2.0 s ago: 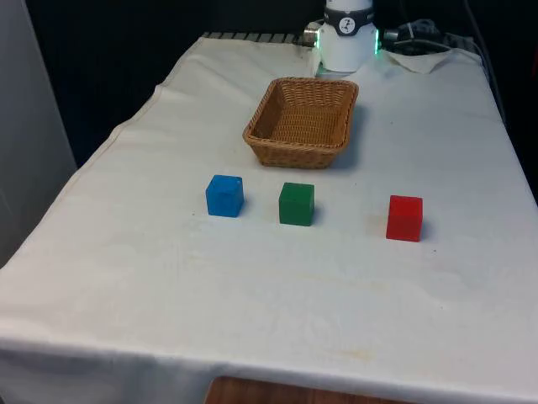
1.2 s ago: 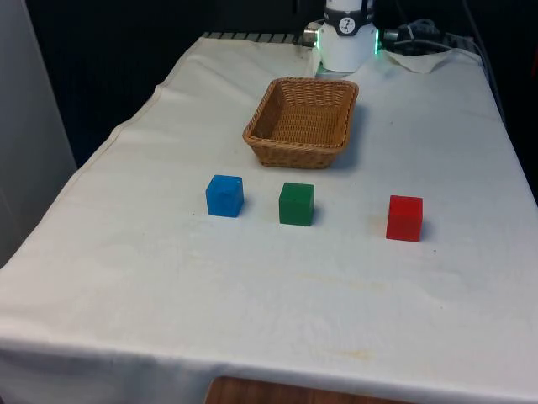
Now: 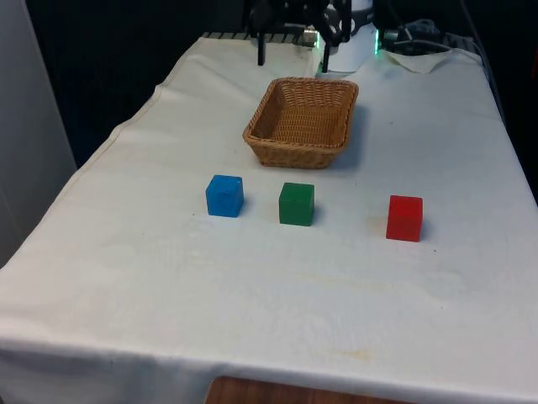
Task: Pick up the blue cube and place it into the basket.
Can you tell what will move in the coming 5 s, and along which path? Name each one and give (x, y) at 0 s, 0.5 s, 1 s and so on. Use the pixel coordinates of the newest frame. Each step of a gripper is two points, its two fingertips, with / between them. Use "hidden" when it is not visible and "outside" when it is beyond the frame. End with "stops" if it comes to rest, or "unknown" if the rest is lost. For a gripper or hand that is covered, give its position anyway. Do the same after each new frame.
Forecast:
black two-finger gripper: (261, 64)/(324, 72) (243, 84)/(306, 92) (226, 104)/(287, 113) (209, 120)/(268, 129) (199, 139)/(257, 145) (197, 154)/(254, 159) (193, 165)/(249, 171) (189, 177)/(243, 185) (186, 187)/(240, 194) (184, 190)/(238, 196) (192, 194)/(242, 200)

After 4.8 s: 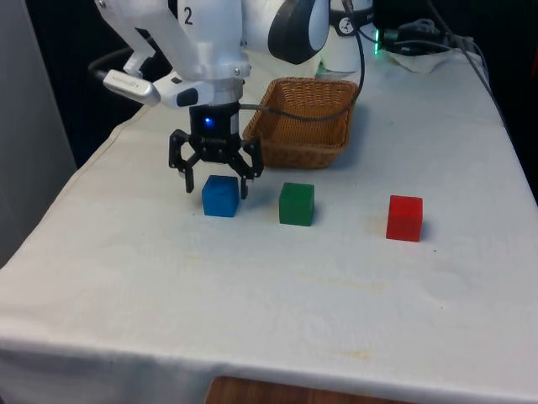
blue cube: (221, 196) (220, 196) (219, 192) (219, 181) (222, 168) (227, 154) (233, 140) (241, 126) (251, 113) (262, 100) (272, 90)
black two-finger gripper: (189, 192)/(244, 199) (197, 196)/(239, 201) (202, 195)/(236, 199) (202, 184)/(237, 188) (204, 171)/(240, 174) (209, 157)/(245, 160) (216, 143)/(251, 145) (223, 130)/(258, 131) (233, 117)/(268, 118) (244, 104)/(278, 104) (255, 95)/(289, 93)

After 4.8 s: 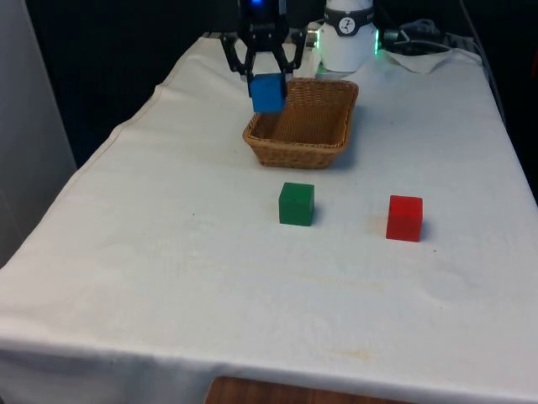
blue cube: (268, 93) (278, 87) (288, 82) (293, 82) (293, 84) (294, 87) (296, 91) (297, 97) (294, 112) (295, 114) (301, 119)
black two-finger gripper: (250, 97)/(285, 95) (261, 92)/(295, 89) (272, 87)/(305, 84) (277, 87)/(309, 84) (277, 89)/(309, 87) (278, 92)/(310, 90) (280, 96)/(311, 93) (282, 101)/(312, 100) (278, 114)/(308, 114) (280, 117)/(310, 117) (284, 118)/(316, 119)

